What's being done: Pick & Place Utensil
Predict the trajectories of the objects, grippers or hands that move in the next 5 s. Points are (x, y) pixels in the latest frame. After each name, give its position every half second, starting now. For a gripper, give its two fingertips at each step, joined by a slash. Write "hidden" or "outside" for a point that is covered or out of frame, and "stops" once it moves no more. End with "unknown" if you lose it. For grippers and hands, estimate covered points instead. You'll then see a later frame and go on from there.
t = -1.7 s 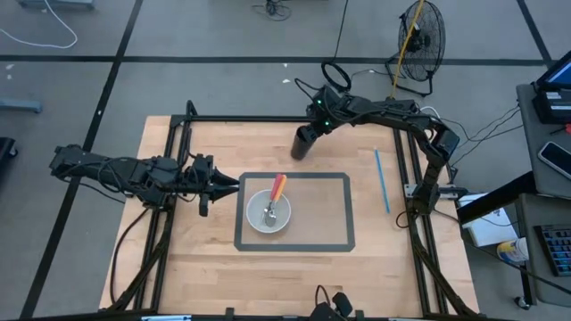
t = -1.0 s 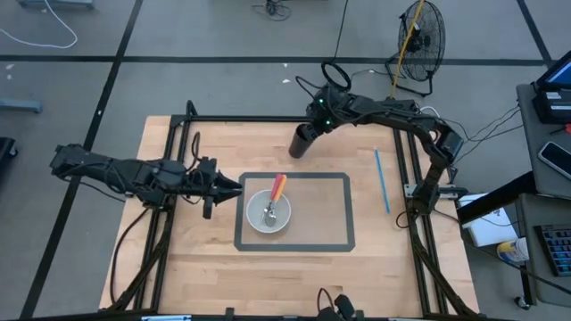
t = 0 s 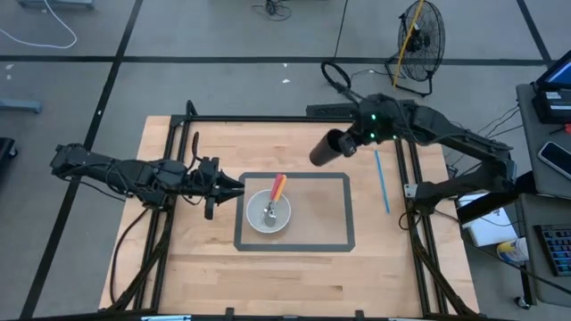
dark cup: (327, 148) (321, 179) (316, 202) (312, 207) (314, 204) stops
robot's right gripper: (340, 137)/(340, 137) (334, 168)/(334, 168) (327, 189)/(327, 189) (320, 194)/(320, 194) (322, 191)/(322, 191) (320, 192)/(320, 192) (321, 188)/(321, 188) (321, 190)/(321, 190) (319, 193)/(323, 189) (318, 192)/(325, 186) (332, 178)/(339, 173)

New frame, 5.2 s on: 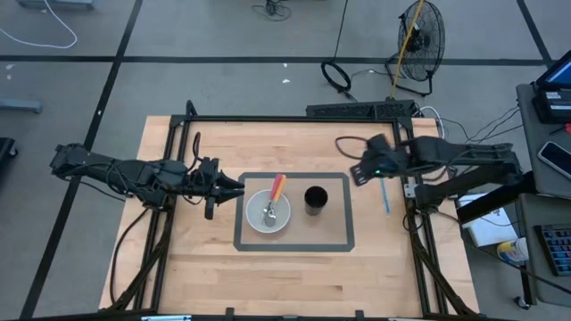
blue straw: (382, 181) (382, 181) (382, 181) (382, 181) (382, 181) (381, 182) (379, 182) (371, 177) (356, 159) (348, 141) (344, 133)
robot's right gripper: (359, 168)/(367, 164) (372, 161)/(382, 158) (373, 155)/(383, 155) (374, 156)/(383, 156) (374, 162)/(381, 161) (376, 164)/(377, 164) (373, 165)/(373, 165) (364, 156)/(364, 156) (352, 138)/(352, 138) (350, 120)/(350, 120) (352, 108)/(352, 108)

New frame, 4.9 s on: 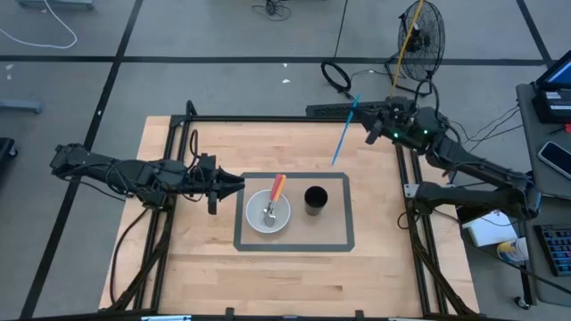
blue straw: (345, 130) (336, 147) (327, 163) (323, 174) (323, 179) (320, 184) (318, 186) (318, 185) (319, 184) (317, 180) (316, 179)
robot's right gripper: (352, 109)/(352, 109) (344, 112)/(344, 112) (325, 148)/(325, 148) (326, 162)/(326, 162) (324, 170)/(324, 170) (317, 177)/(317, 177) (316, 178)/(317, 177) (314, 182)/(317, 175) (316, 182)/(321, 170) (322, 173)/(329, 159) (345, 171)/(346, 155)

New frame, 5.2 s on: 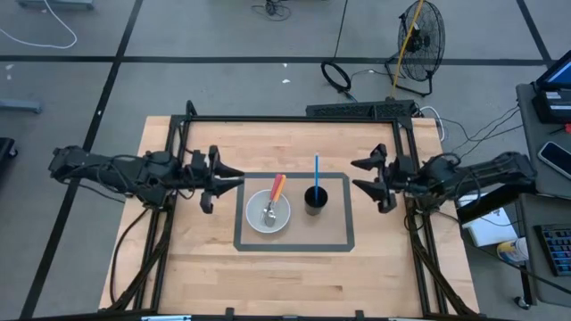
robot's left gripper: (245, 173)/(244, 180) (231, 160)/(230, 168) (223, 164)/(223, 171) (218, 168)/(218, 175) (220, 175)/(219, 181) (220, 182)/(219, 188) (224, 190)/(223, 196) stops
robot's right gripper: (354, 181)/(352, 164) (372, 182)/(369, 166) (376, 180)/(375, 165) (372, 185)/(371, 171) (365, 192)/(363, 178) (364, 192)/(362, 179) stops

